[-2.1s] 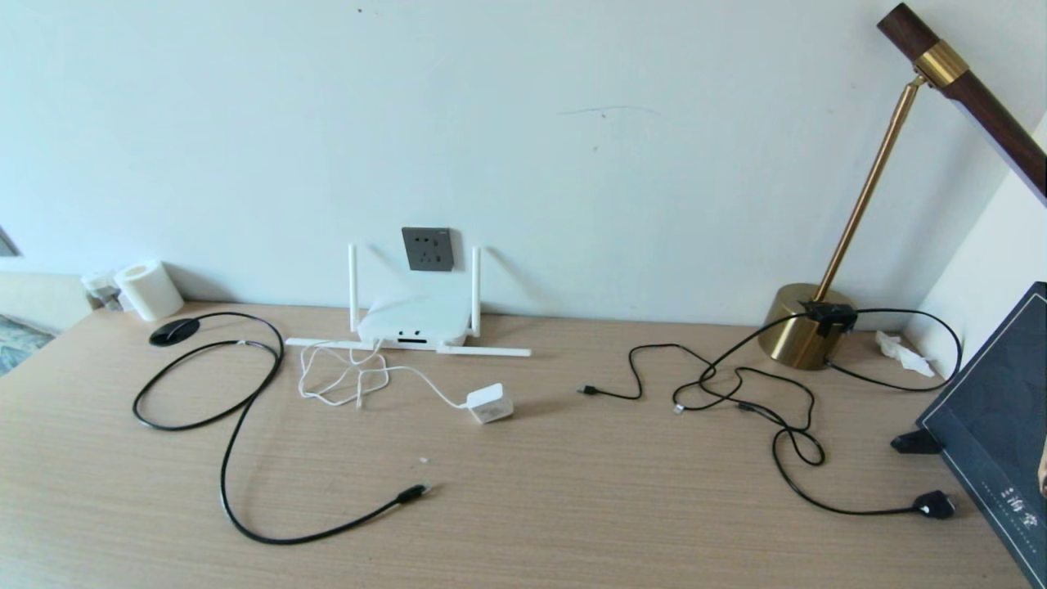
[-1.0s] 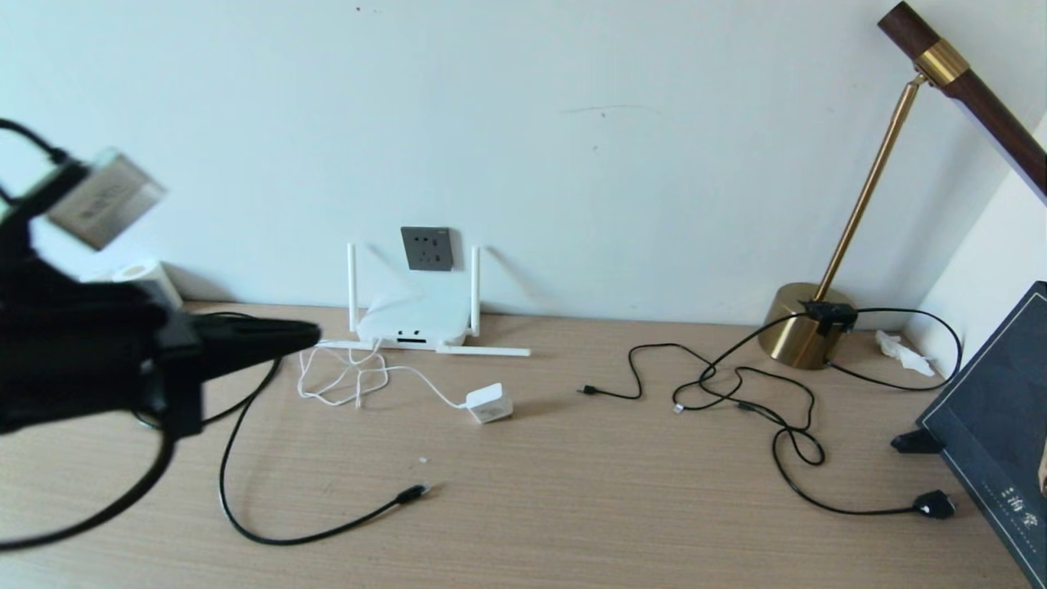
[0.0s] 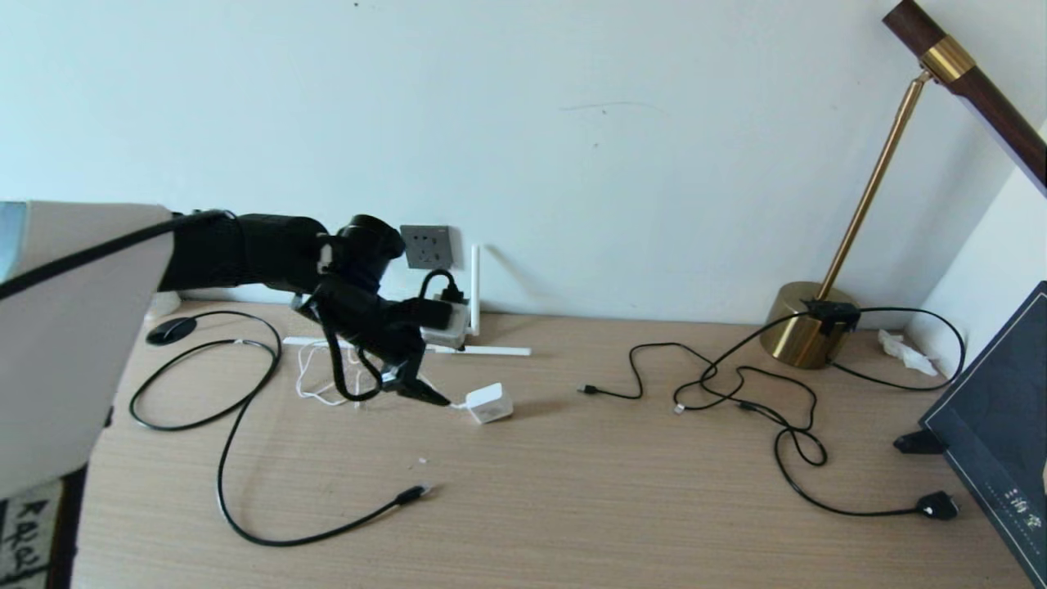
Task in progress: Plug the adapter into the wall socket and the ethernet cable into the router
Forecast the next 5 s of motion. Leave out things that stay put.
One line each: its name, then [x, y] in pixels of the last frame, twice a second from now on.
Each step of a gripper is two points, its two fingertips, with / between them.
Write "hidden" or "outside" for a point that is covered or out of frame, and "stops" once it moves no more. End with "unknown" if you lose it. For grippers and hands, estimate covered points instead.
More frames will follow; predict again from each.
white power adapter: [489, 404] [489, 404] [489, 404] [489, 404] [489, 404] [489, 404] [489, 404] [489, 403] [482, 377] [463, 318] [354, 214]
black robot gripper: [450, 404]/[453, 355] [486, 444]/[496, 382] [494, 432]/[496, 370] [489, 427]/[490, 367] [495, 428]/[492, 369] [498, 431]/[495, 372] [499, 431]/[496, 373] [500, 422]/[495, 378] [494, 389]/[486, 361] [476, 329]/[465, 301] [380, 224]/[354, 191]

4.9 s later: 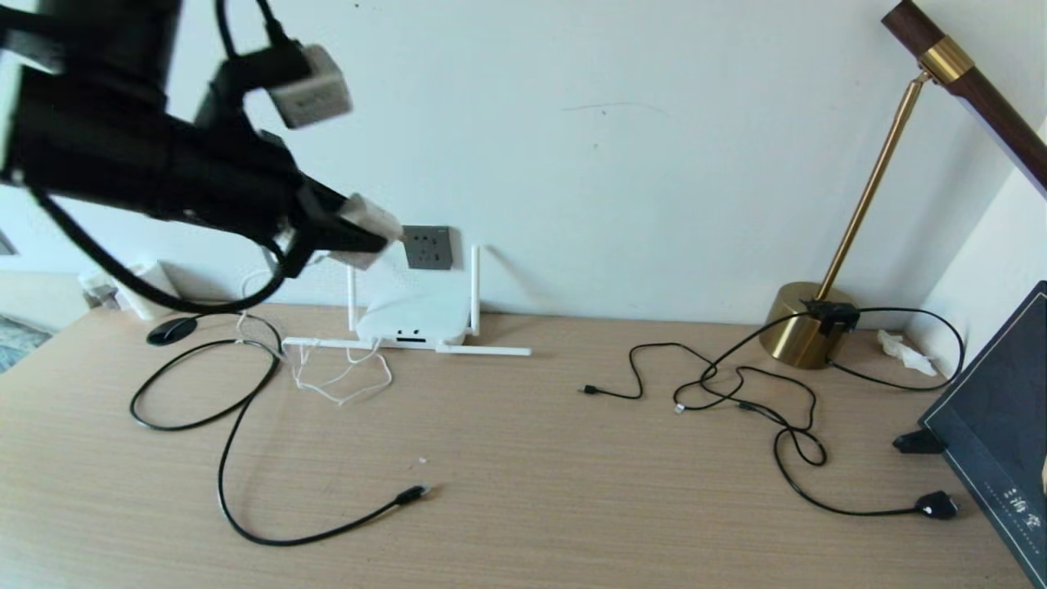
white power adapter: [363, 231] [300, 123] [334, 244] [354, 250] [375, 257] [382, 257] [399, 250] stops
black robot gripper: [388, 244]/[363, 208] [334, 113]/[303, 97] [358, 231]/[329, 227] [377, 239]/[344, 240] [396, 247]/[360, 252] [400, 252]/[369, 257] [414, 245]/[385, 250] stops

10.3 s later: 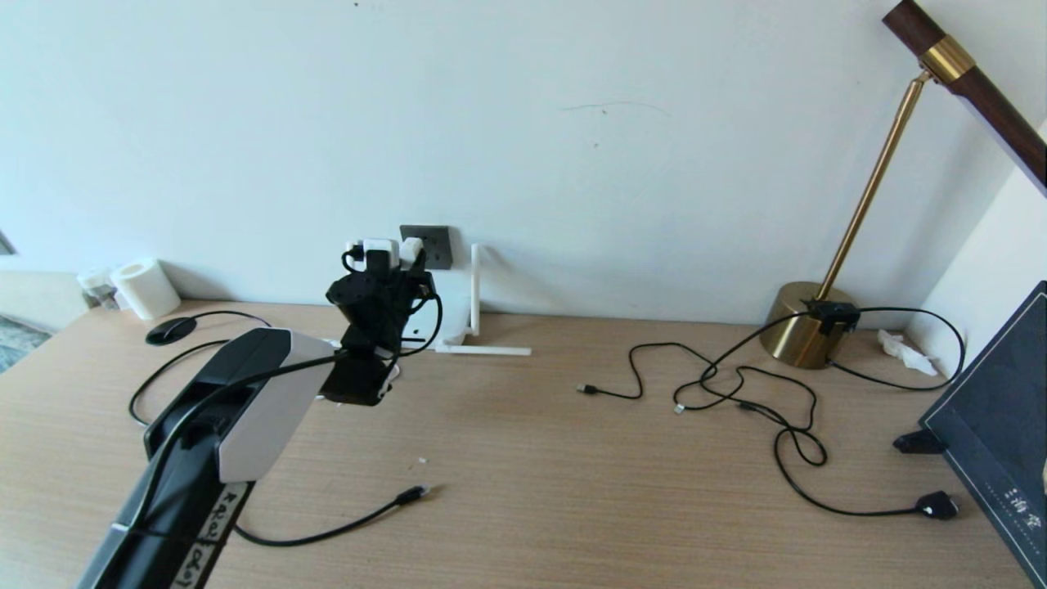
white power adapter: [411, 252] [412, 249] [411, 249] [410, 248] [418, 265] [414, 294] [396, 303] [400, 307] [387, 296] [389, 279] [394, 267]
black robot gripper: [424, 250]/[398, 254] [425, 247]/[399, 251] [425, 246]/[398, 249] [423, 244]/[396, 248] [433, 262]/[404, 265] [432, 287]/[398, 290] [416, 295]/[378, 298] [419, 299]/[382, 302] [404, 288]/[369, 292] [406, 272]/[374, 276] [410, 263]/[381, 266]

